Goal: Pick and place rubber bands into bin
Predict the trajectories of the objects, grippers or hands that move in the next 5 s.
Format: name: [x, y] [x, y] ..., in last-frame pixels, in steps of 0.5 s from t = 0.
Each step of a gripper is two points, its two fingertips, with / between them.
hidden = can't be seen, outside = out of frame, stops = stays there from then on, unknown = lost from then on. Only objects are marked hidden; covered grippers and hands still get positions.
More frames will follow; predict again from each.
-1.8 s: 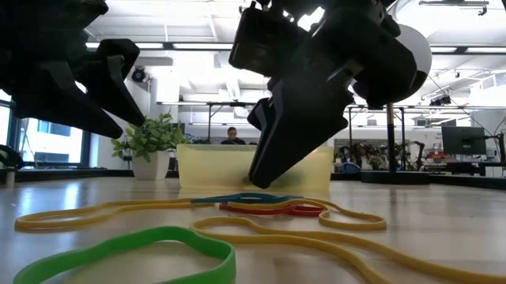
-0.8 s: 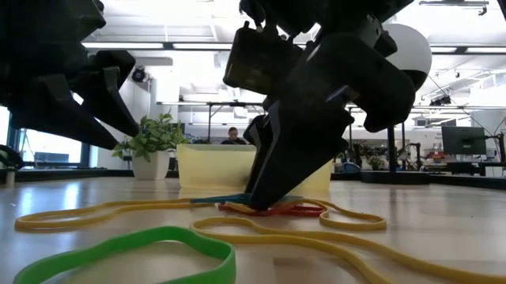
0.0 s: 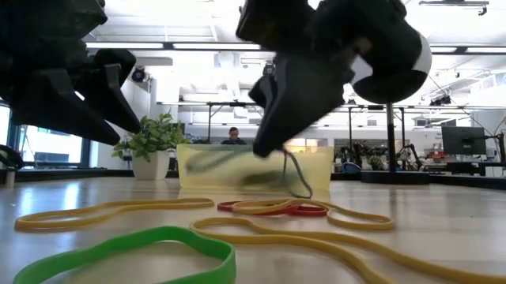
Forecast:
blue rubber band: [250, 167] [241, 88] [243, 107] [246, 142] hidden hidden hidden hidden hidden hidden hidden
robot's left gripper: [140, 133]/[123, 144] [142, 130]/[125, 141] [143, 130]/[126, 140] [143, 130]/[125, 141] [143, 130]/[125, 141] [136, 129]/[111, 138] [173, 122]/[144, 127] [167, 149]/[134, 157] [158, 158]/[125, 167] [159, 158]/[126, 167] [162, 157]/[130, 166]
robot's right gripper: [254, 154]/[254, 154] [240, 69]/[240, 69] [239, 98]/[239, 98] [242, 137]/[243, 137] [242, 142]/[245, 141] [225, 129]/[226, 127] [243, 88]/[238, 90] [290, 89]/[275, 98] [316, 196]/[302, 190] [302, 208]/[290, 202] [303, 214]/[297, 211]

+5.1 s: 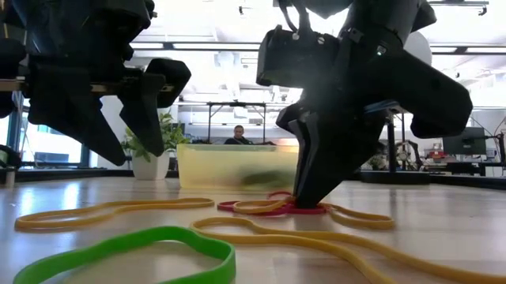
yellow rubber band: [314, 213] [319, 213] [319, 181] [304, 143] [274, 68] [262, 106] [250, 145] [248, 146] [251, 146] [265, 148] hidden
robot's left gripper: [162, 157]/[130, 166] [165, 154]/[134, 163] [168, 154]/[138, 163] [168, 154]/[138, 163] [172, 152]/[144, 161] [172, 152]/[143, 162] [172, 152]/[144, 161] [172, 151]/[144, 161] [173, 151]/[145, 160] [180, 147]/[155, 157] [158, 163]/[134, 165]
robot's right gripper: [301, 213]/[300, 212] [308, 209]/[307, 209] [306, 166]/[305, 166] [296, 121]/[296, 121] [270, 54]/[270, 54] [259, 95]/[259, 95] [256, 132]/[257, 132] [251, 130]/[255, 130] [257, 134]/[263, 130] [264, 138]/[267, 131] [267, 134]/[270, 127]

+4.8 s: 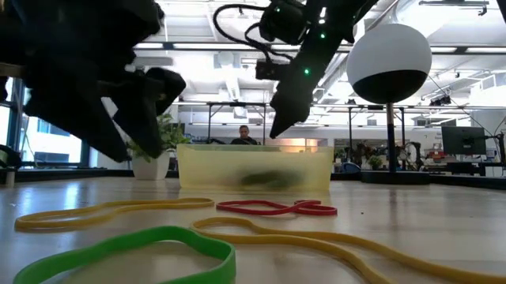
red rubber band: [277, 207] [277, 207] [277, 207] [277, 207] [277, 207] [276, 207] [275, 190] [273, 168] [244, 134] [237, 90] [245, 101]
robot's left gripper: [163, 157]/[135, 162] [152, 168]/[130, 169] [218, 137]/[196, 143] [273, 179]/[253, 189] [276, 206]/[257, 215] [261, 212]/[258, 213] [242, 201]/[242, 201] [253, 127]/[253, 127] [252, 84]/[252, 84] [240, 42]/[240, 42] [237, 62]/[237, 62]
robot's right gripper: [271, 136]/[274, 128] [258, 117]/[260, 112] [296, 37]/[283, 46] outside outside outside outside outside outside outside outside

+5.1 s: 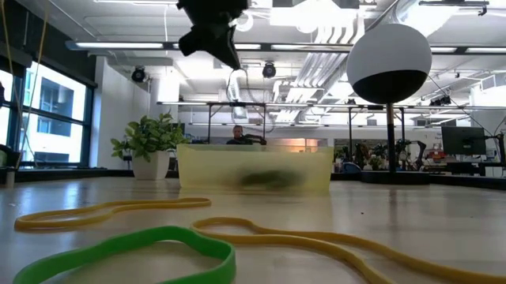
red rubber band: [247, 106] [235, 127] [228, 140] hidden hidden hidden hidden hidden hidden hidden hidden
yellow rubber band: [112, 213] [112, 213] [112, 213] [112, 213] [112, 213] [112, 213] [112, 213] [112, 213] [113, 213] [144, 194] [164, 167]
robot's left gripper: [236, 67]/[236, 67] [228, 95]/[228, 95] [228, 112]/[227, 112] [228, 110]/[217, 112] [172, 104]/[147, 105] [156, 147]/[141, 147] [168, 192]/[154, 198] [156, 215]/[149, 219] [163, 209]/[162, 209] [181, 168]/[181, 168] [199, 128]/[199, 128]
robot's right gripper: outside outside outside outside outside [346, 51]/[338, 52] [360, 117]/[349, 108] [358, 121]/[348, 111] stops

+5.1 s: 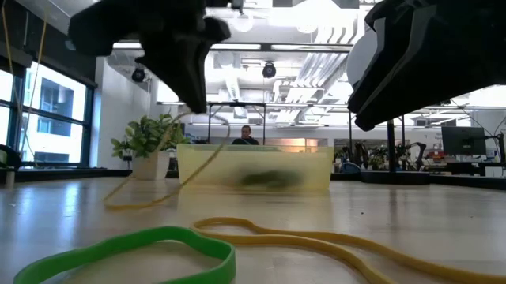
yellow rubber band: [168, 162] [210, 115] [242, 87] [248, 106] [251, 136] hidden hidden hidden hidden hidden hidden
robot's left gripper: [202, 117]/[202, 117] [209, 64]/[209, 64] [240, 21]/[240, 21] [245, 50]/[245, 50] [251, 97]/[251, 97] [249, 114]/[248, 115] [241, 104]/[232, 106] [181, 101]/[156, 107] [120, 99]/[90, 113] [120, 90]/[92, 104] [120, 89]/[93, 102]
robot's right gripper: [358, 121]/[349, 111] [359, 121]/[349, 111] [359, 120]/[349, 110] [354, 115]/[345, 107] [347, 105]/[339, 101] [342, 99]/[335, 98] [367, 107]/[351, 109] [390, 96]/[352, 114] [347, 224]/[321, 223] [280, 186]/[266, 190] [229, 234]/[225, 228]

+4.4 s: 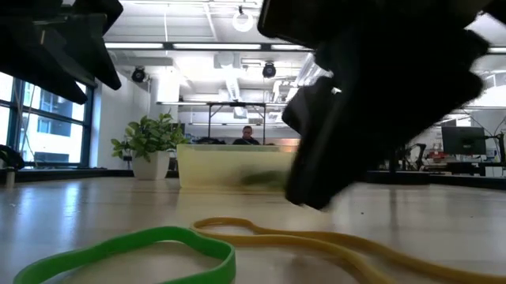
yellow rubber band: [348, 252] [347, 252] [347, 252] [346, 252] [345, 249] [345, 242] [338, 226] [313, 184] [261, 103] [249, 96] [256, 117]
robot's right gripper: [306, 200]/[287, 203] [233, 230]/[228, 225] [215, 227]/[214, 222] [223, 252]/[223, 245] [231, 270]/[230, 269] [225, 214]/[224, 214] [231, 154]/[231, 154] [231, 109]/[231, 109] [242, 26]/[242, 26] [247, 32]/[247, 32] [250, 76]/[250, 76]

